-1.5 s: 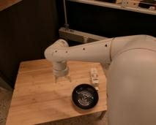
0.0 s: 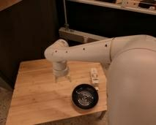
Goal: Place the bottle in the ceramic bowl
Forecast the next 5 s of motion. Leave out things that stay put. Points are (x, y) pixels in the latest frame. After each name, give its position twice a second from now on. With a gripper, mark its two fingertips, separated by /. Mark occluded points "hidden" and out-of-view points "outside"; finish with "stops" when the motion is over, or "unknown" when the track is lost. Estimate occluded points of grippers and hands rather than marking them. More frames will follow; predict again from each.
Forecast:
robot's right gripper: (55, 81)/(70, 80) (55, 81)/(70, 80) (55, 81)/(70, 80) (55, 81)/(70, 80) (59, 79)/(74, 79) (74, 76)/(88, 77) (80, 76)/(94, 78) (80, 76)/(94, 78) (81, 73)/(95, 74) (90, 64)/(104, 64) (93, 61)/(105, 60)

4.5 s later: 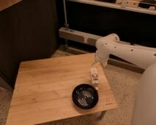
clear plastic bottle: (95, 78) (95, 78) (95, 78) (95, 78) (95, 78) (95, 78) (95, 79) (95, 78) (94, 80) (91, 85) (88, 90)
robot's right gripper: (90, 64)/(104, 64) (93, 61)/(105, 60) (92, 66)/(103, 66) (89, 69)/(100, 69) (87, 72)/(98, 72) (88, 74)/(96, 73) (92, 73)/(92, 73) (93, 68)/(94, 68) (93, 71)/(94, 71) (88, 77)/(89, 77) (81, 85)/(88, 83)

